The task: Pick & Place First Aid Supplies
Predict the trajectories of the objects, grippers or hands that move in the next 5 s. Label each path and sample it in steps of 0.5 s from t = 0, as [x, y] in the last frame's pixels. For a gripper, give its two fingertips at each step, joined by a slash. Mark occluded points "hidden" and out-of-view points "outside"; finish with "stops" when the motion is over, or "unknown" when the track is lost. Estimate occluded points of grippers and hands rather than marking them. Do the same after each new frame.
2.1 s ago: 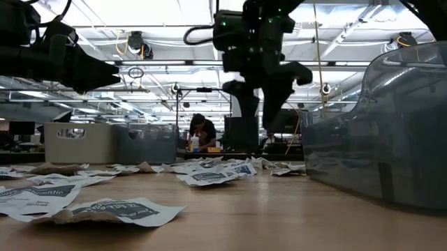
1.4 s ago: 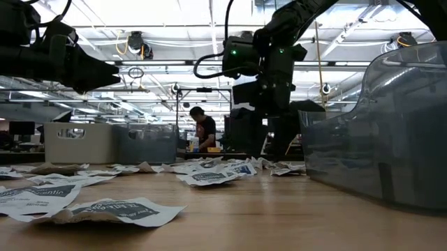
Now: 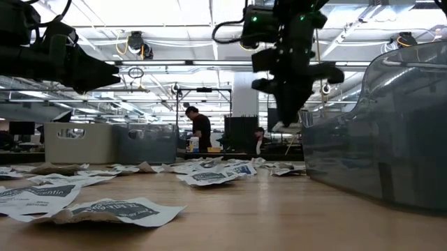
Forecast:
white first aid packet: [291, 128] [315, 111] [361, 94] [407, 84] hidden hidden hidden hidden hidden hidden hidden
robot's right gripper: [284, 124]/[284, 124] [304, 108]/[304, 108] [349, 89]/[349, 89] [443, 54]/[443, 54] outside outside outside [443, 65]/[435, 75] [394, 59]/[367, 72] [342, 94]/[321, 98] [279, 115]/[266, 116]

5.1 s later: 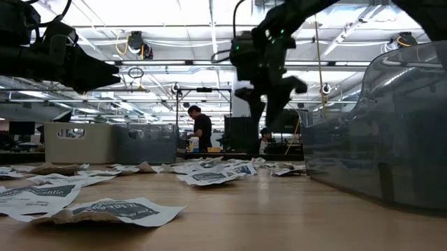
white first aid packet: [261, 162] [261, 162] [262, 163] [263, 162] [265, 147] [282, 121] [302, 109] [372, 87] hidden hidden hidden
robot's right gripper: [271, 121]/[259, 121] [262, 144]/[253, 143] [260, 153]/[252, 152] [267, 161]/[264, 160] [264, 147]/[264, 147] [275, 121]/[275, 121] [291, 105]/[291, 105] [350, 84]/[350, 84] outside outside outside

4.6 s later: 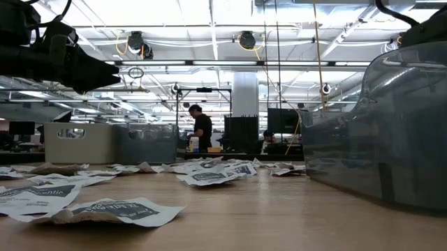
white first aid packet: [251, 162] [251, 162] [251, 162] [251, 162] [251, 162] [251, 162] [251, 162] [252, 163] [253, 161] [261, 146] [280, 121]
robot's right gripper: outside outside [406, 75]/[392, 85] [327, 101]/[306, 102] [285, 123]/[270, 121] [252, 131]/[241, 128] [251, 151]/[240, 149] [249, 155]/[245, 154] [257, 162]/[256, 162] [261, 141]/[261, 141] [273, 114]/[273, 114]

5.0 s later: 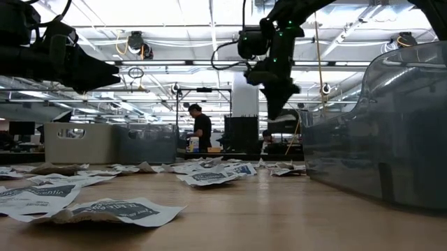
white first aid packet: [280, 121] [324, 104] [369, 88] hidden hidden hidden hidden hidden hidden hidden hidden
robot's right gripper: [273, 114]/[273, 114] [295, 106]/[295, 106] [356, 82]/[356, 82] outside outside outside outside outside/[436, 83] [386, 90]/[366, 96] [318, 107]/[310, 109] [281, 124]/[278, 125]

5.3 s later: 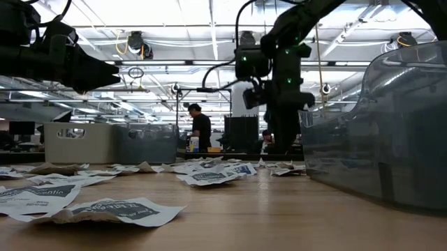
white first aid packet: [287, 166] [287, 166] [293, 163] [306, 116] [333, 115] [363, 127] [394, 140] [403, 156] [406, 173] stops
robot's right gripper: [286, 146]/[281, 145] [280, 158]/[277, 156] [289, 163]/[289, 163] [296, 110]/[296, 110] [320, 80]/[320, 81] [363, 56]/[363, 56] [384, 109]/[384, 109] [408, 144]/[399, 145] [396, 95]/[362, 108] [355, 81]/[332, 93] [302, 101]/[295, 106]

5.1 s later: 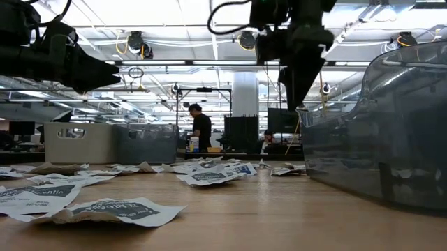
white first aid packet: [299, 168] [299, 168] [299, 168] [297, 164] [299, 149] [307, 118] [349, 84] [397, 81] [411, 123] [412, 159] [412, 168]
robot's right gripper: [298, 103]/[293, 108] [291, 121]/[288, 123] [294, 149]/[291, 148] [295, 168]/[293, 165] [295, 140]/[295, 140] [302, 105]/[302, 106] [343, 88]/[343, 88] [404, 64]/[404, 64] [432, 124]/[431, 124] [436, 156]/[427, 156] outside/[406, 140]

